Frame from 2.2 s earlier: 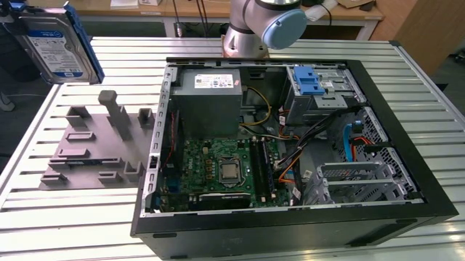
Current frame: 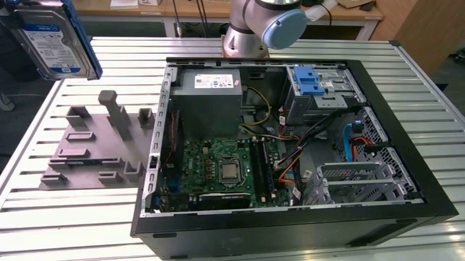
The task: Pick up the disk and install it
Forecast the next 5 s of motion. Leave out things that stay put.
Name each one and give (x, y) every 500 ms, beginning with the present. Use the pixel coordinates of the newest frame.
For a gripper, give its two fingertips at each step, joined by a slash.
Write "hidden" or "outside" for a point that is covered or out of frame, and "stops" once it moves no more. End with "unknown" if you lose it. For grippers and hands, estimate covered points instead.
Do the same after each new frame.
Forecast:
hard disk in blue caddy: (53, 42) (52, 41) (52, 40) (51, 40) (50, 39) (50, 38) (49, 37) (49, 36) (48, 34) stops
gripper: (28, 19)/(20, 27) (27, 18)/(19, 26) (26, 17)/(18, 25) (26, 16)/(18, 24) (25, 15)/(17, 23) (24, 13)/(16, 21) (24, 12)/(15, 20) (23, 11)/(14, 19) (22, 9)/(13, 17) stops

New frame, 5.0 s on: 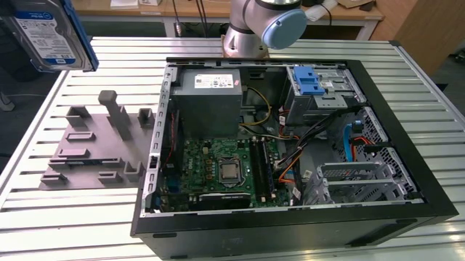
gripper: (20, 7)/(12, 15) (20, 6)/(11, 14) (19, 5)/(10, 12) (18, 3)/(9, 11) (17, 1)/(8, 9) outside/(6, 7) stops

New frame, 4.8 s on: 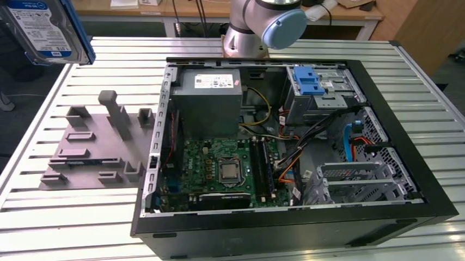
hard disk in blue caddy: (42, 24) (42, 24) (42, 24) (41, 23) (41, 21) (40, 20) (39, 18) (37, 15) (34, 10) (32, 7) (35, 6)
gripper: outside/(5, 5) outside/(5, 5) outside/(5, 4) outside/(4, 3) outside/(3, 1) outside outside outside outside outside outside

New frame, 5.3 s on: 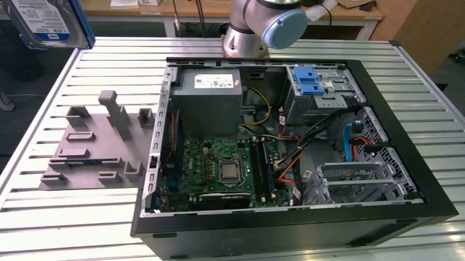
hard disk in blue caddy: (39, 6) (53, 6) (68, 6) (83, 6) (98, 6) (113, 6) (128, 6) (141, 6) (154, 6) (166, 6) (178, 6)

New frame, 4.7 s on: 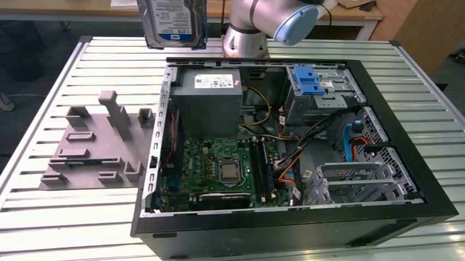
hard disk in blue caddy: (171, 6) (181, 6) (190, 6) (191, 6) (192, 8) (192, 10) (193, 11) (195, 11) (198, 11) (201, 12) (201, 14)

